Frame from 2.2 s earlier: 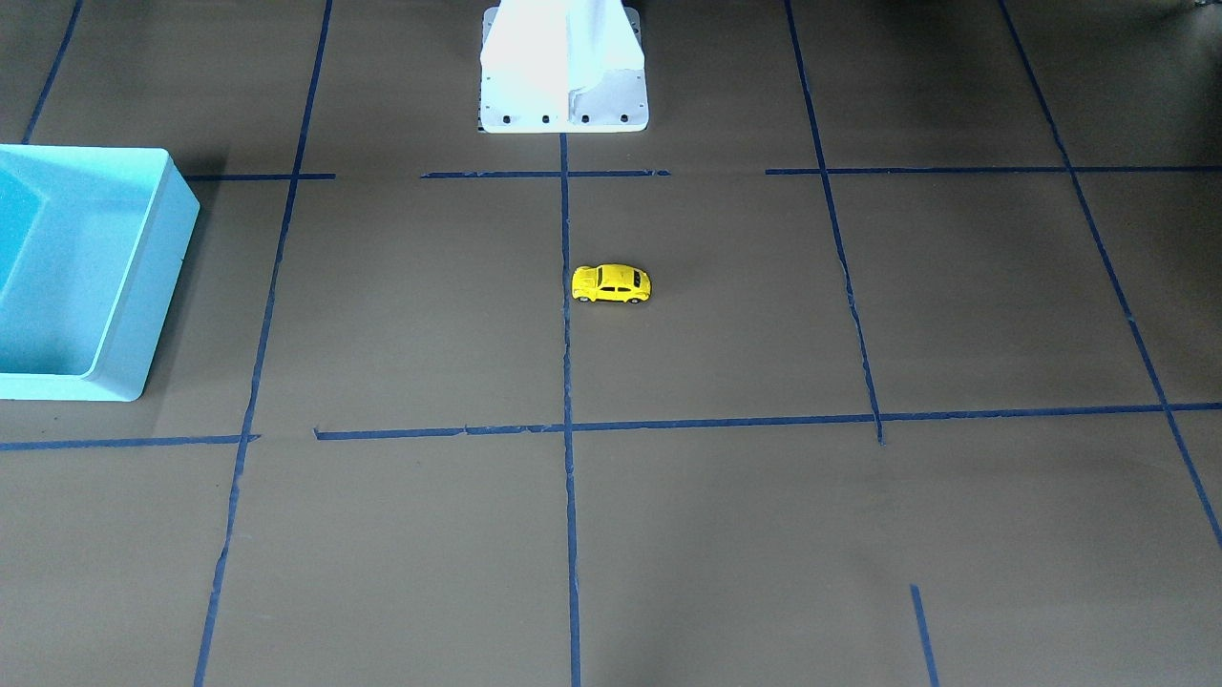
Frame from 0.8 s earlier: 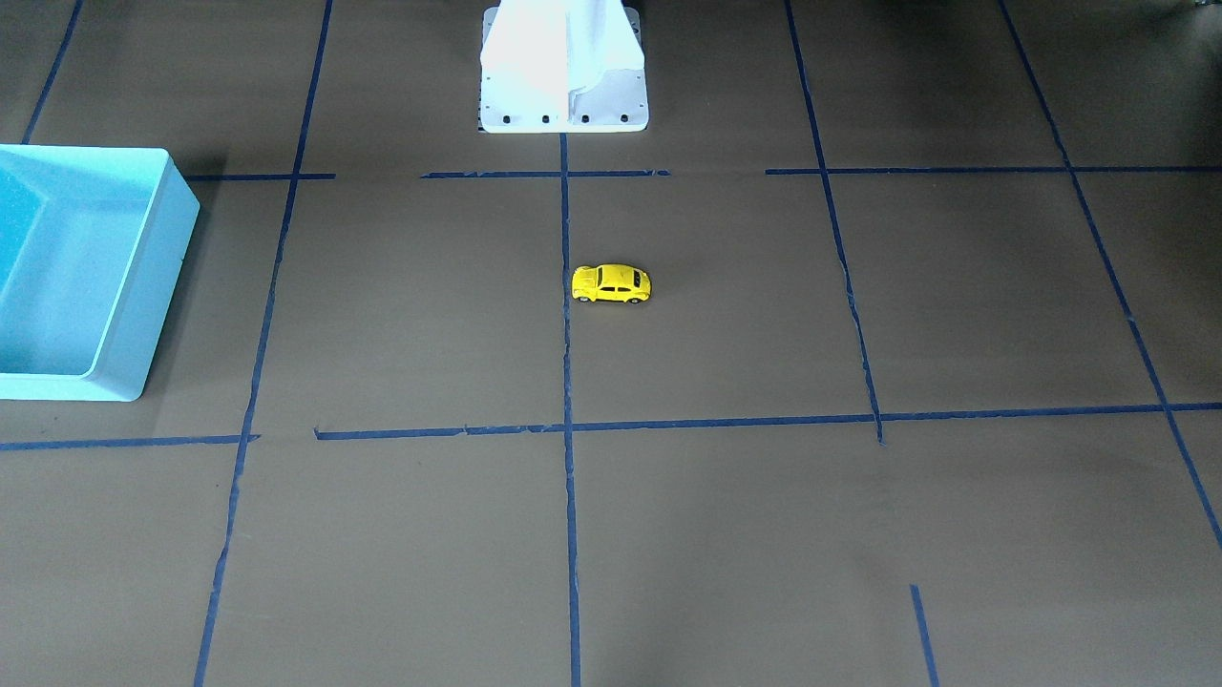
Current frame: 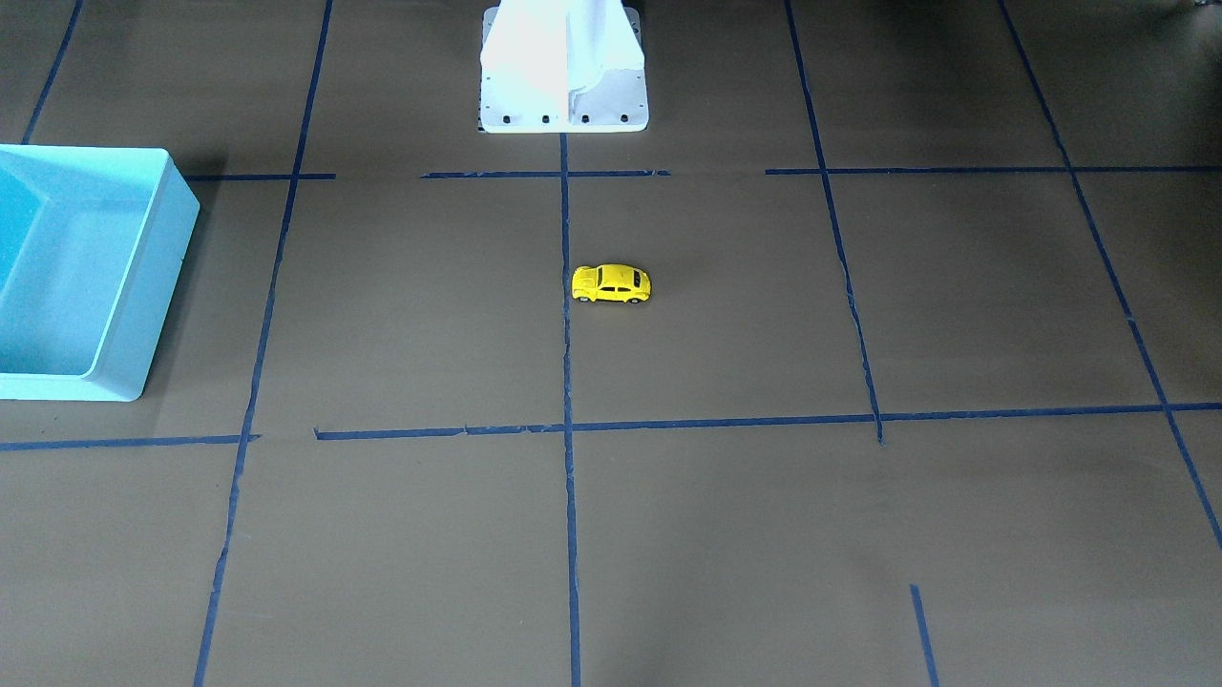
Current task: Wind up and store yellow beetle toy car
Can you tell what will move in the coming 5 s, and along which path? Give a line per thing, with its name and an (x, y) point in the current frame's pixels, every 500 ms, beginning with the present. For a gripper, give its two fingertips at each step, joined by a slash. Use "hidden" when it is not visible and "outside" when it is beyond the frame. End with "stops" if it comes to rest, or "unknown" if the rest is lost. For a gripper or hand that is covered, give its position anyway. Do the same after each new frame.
robot's left gripper: outside outside outside/(1183, 202) (1069, 269)/(984, 224) (885, 274)/(830, 218) (751, 274)/(725, 215) (697, 275)/(685, 216) (640, 277)/(632, 219) (615, 285)/(610, 228) (600, 291)/(598, 235) (591, 301)/(590, 246)

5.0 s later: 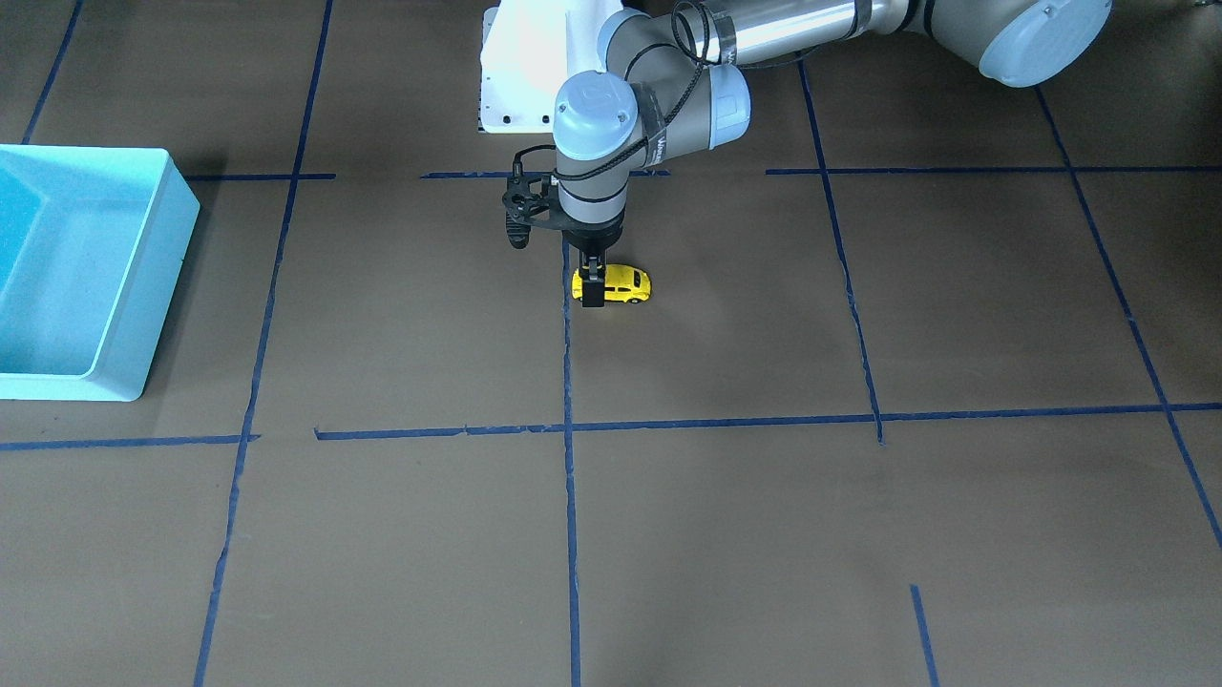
yellow beetle toy car: (611, 284) (611, 284) (611, 284) (611, 284) (610, 287) (610, 289) (609, 292) (611, 303) (633, 310) (666, 315) (645, 313)
robot's left gripper: (591, 301)/(590, 246) (590, 304)/(589, 251) (587, 306)/(587, 256) (587, 302)/(587, 260) (595, 299)/(594, 269) (594, 304)/(593, 273) (581, 312)/(581, 282) (582, 320)/(582, 290) (602, 324)/(602, 295) (649, 331)/(648, 301) (693, 336)/(689, 299)

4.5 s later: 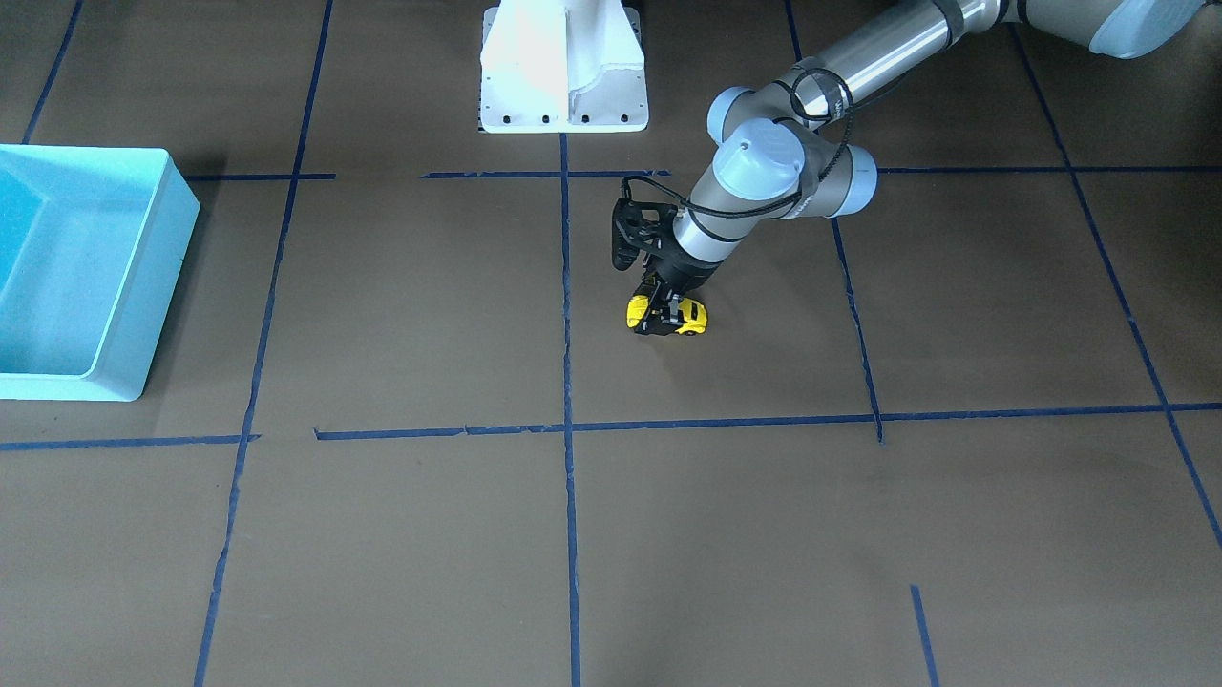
yellow beetle toy car: (666, 315) (645, 313) (547, 306) (298, 290) (220, 284) (227, 284) stops
robot's left gripper: (649, 331)/(648, 301) (693, 336)/(689, 299) (716, 339)/(703, 284) (775, 329)/(750, 272) (878, 318)/(837, 262) (1021, 305)/(957, 265) (1165, 295)/(1087, 282) outside/(1193, 262) outside outside outside

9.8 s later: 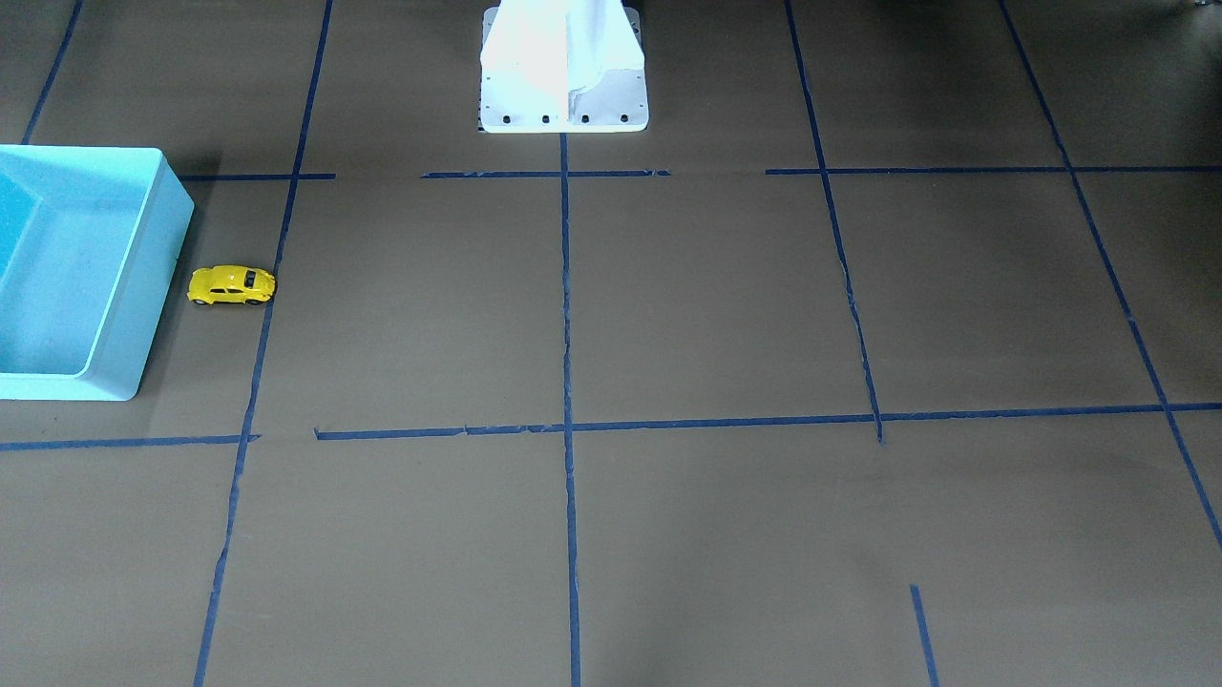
robot's right gripper: outside outside outside outside outside (30, 223)/outside (197, 204)/(148, 264) (233, 230)/(208, 289) (248, 238)/(229, 297) (261, 245)/(245, 303) (253, 251)/(237, 308)

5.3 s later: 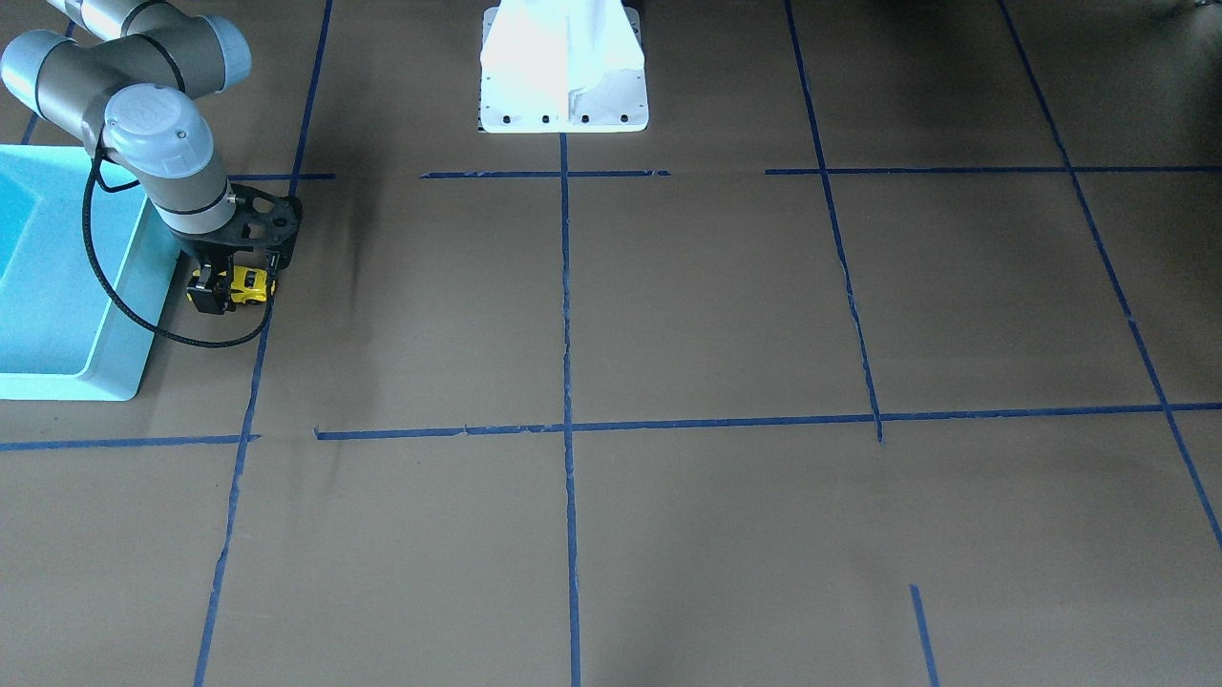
yellow beetle toy car: (231, 284) (231, 286) (197, 273) (94, 234) (55, 247) (48, 286) (58, 294) (69, 301) stops
robot's right gripper: (253, 254)/(238, 309) (248, 276)/(240, 306) (234, 232)/(225, 261) (112, 206)/(103, 236) (63, 249)/(56, 279) (67, 276)/(58, 305) (81, 292)/(72, 321) (88, 296)/(80, 324) (99, 274)/(85, 325) (42, 232)/(9, 295) outside

